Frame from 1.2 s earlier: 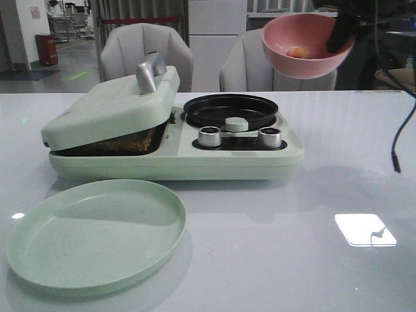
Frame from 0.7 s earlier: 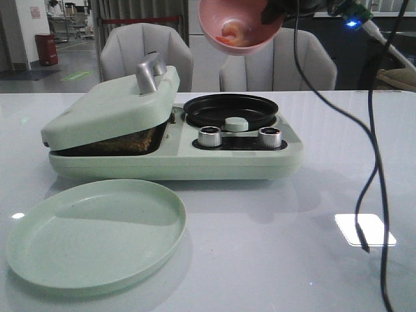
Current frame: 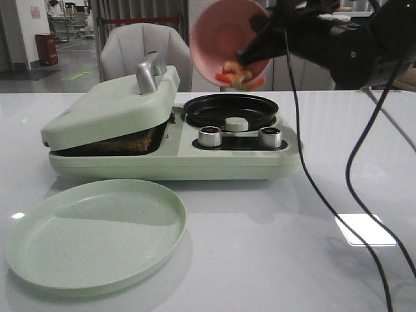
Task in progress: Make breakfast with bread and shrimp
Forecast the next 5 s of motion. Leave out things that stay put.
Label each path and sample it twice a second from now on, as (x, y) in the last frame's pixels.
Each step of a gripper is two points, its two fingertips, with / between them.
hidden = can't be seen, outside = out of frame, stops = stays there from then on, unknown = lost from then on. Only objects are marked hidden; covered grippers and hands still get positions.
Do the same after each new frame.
pink bowl: (231, 43) (263, 36) (295, 29) (327, 22) (369, 105) (368, 155) (364, 164) stops
shrimp: (239, 76) (236, 90) (234, 103) (232, 117) stops
robot's right gripper: (252, 24)/(262, 18) (259, 30)/(268, 23) (288, 32)/(299, 34) (364, 25)/(376, 29) (412, 117)/outside (403, 169)/outside (390, 143)/outside (381, 4)/(414, 9) outside outside outside

